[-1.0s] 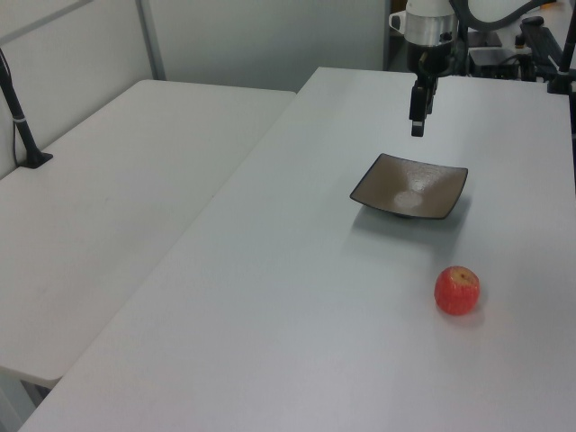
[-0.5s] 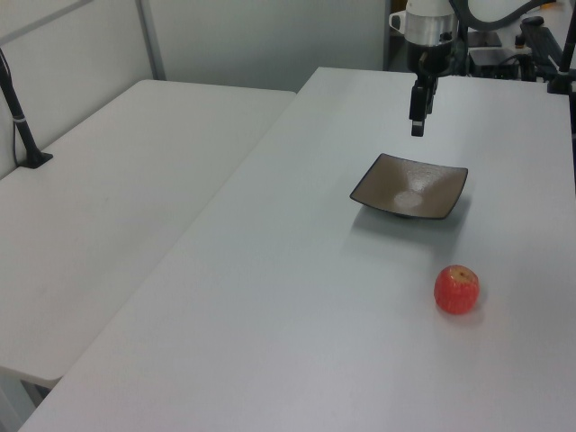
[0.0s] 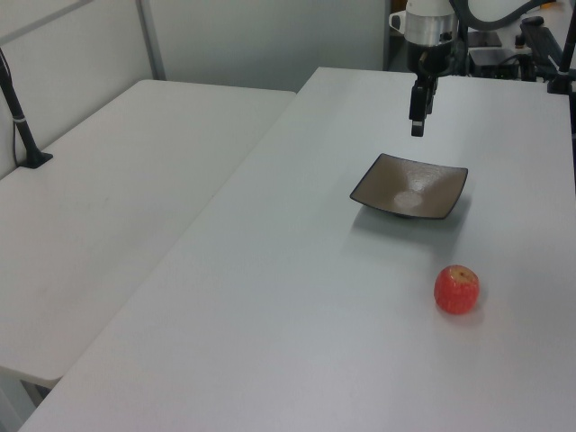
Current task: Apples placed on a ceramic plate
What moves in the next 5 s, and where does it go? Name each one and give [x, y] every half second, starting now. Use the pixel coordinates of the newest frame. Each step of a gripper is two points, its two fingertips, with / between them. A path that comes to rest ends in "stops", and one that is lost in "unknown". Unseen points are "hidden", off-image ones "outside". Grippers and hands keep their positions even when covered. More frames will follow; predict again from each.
red apple: [456, 290] [456, 290] [456, 290] [456, 290] [456, 290] [457, 291] [458, 292] [443, 268] [414, 220] [400, 190] [400, 183]
gripper: [426, 115]/[418, 135] [425, 131]/[419, 152] [435, 168]/[431, 194] [451, 218]/[452, 249] [449, 257]/[453, 289] [450, 268]/[455, 299] [450, 273]/[454, 296] [437, 250]/[438, 271] [412, 201]/[407, 218] [399, 170]/[391, 184] [400, 168]/[394, 182]

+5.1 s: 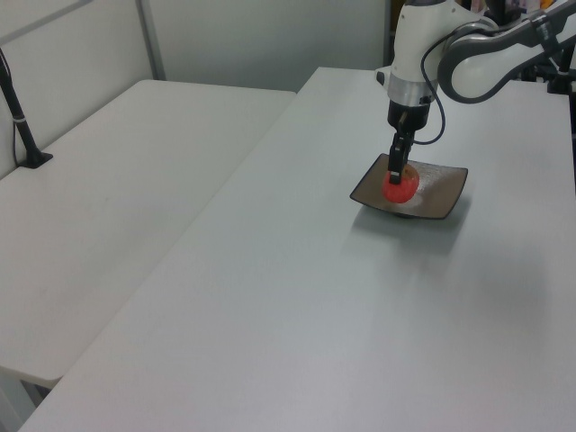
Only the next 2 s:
gripper: [401, 168]/[395, 182] [407, 162]/[399, 184] [405, 158]/[397, 181] [414, 142]/[403, 164] [420, 112]/[407, 132]

